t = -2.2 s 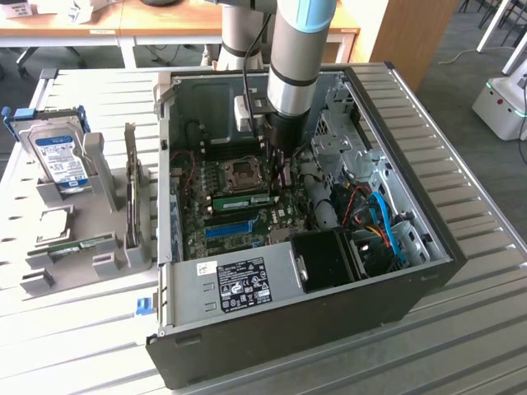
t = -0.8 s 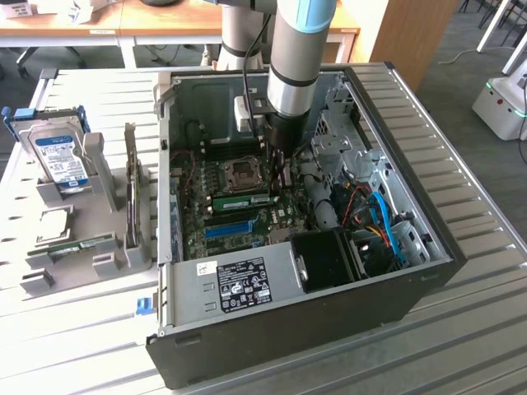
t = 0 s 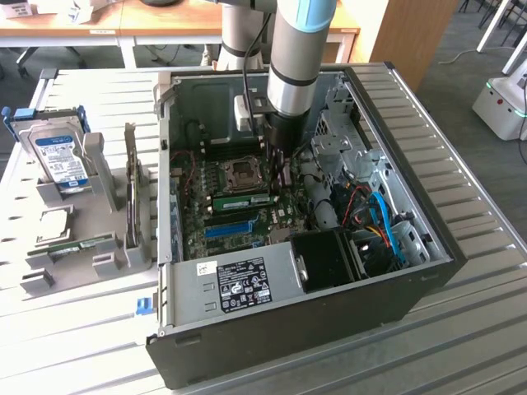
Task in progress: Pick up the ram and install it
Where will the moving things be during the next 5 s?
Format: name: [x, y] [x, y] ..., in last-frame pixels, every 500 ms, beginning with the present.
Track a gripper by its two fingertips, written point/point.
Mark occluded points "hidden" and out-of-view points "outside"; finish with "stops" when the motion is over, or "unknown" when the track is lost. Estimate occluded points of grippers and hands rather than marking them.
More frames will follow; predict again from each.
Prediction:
black robot gripper: [273, 196]/[272, 193] [273, 192]/[272, 189] [274, 189]/[273, 186] [274, 187]/[273, 183] [273, 185]/[273, 182] [269, 186]/[268, 182] [263, 187]/[262, 183] [255, 188]/[255, 185] [248, 189]/[247, 186] [240, 190]/[240, 187] [235, 192]/[235, 188]

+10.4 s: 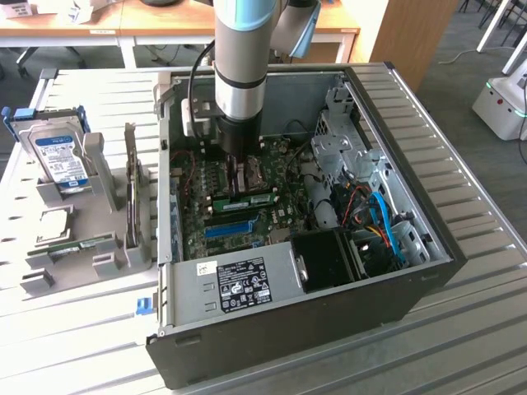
black robot gripper: [235, 201]/[235, 197] [235, 201]/[235, 197] [235, 201]/[235, 198] [235, 201]/[235, 198] [235, 201]/[235, 198] [235, 202]/[235, 198] [235, 200]/[235, 197] [235, 197]/[235, 194] [235, 194]/[235, 191] [235, 191]/[235, 188] [236, 187]/[236, 184]

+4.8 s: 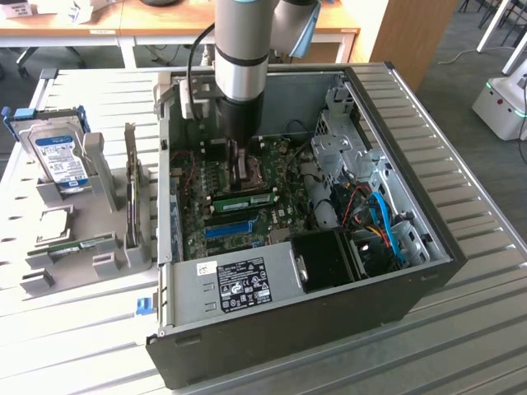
black robot gripper: [236, 189]/[236, 186] [236, 184]/[236, 180] [236, 178]/[236, 175] [236, 173]/[236, 170] [236, 168]/[236, 165] [236, 163]/[236, 159] [236, 158]/[236, 155] [236, 153]/[236, 149] [236, 149]/[236, 145] stops

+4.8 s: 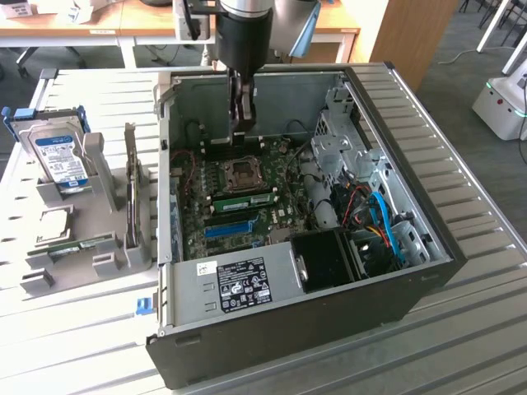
black robot gripper: [237, 146]/[237, 143] [244, 146]/[244, 143] [250, 145]/[250, 142] [256, 145]/[256, 142] stops

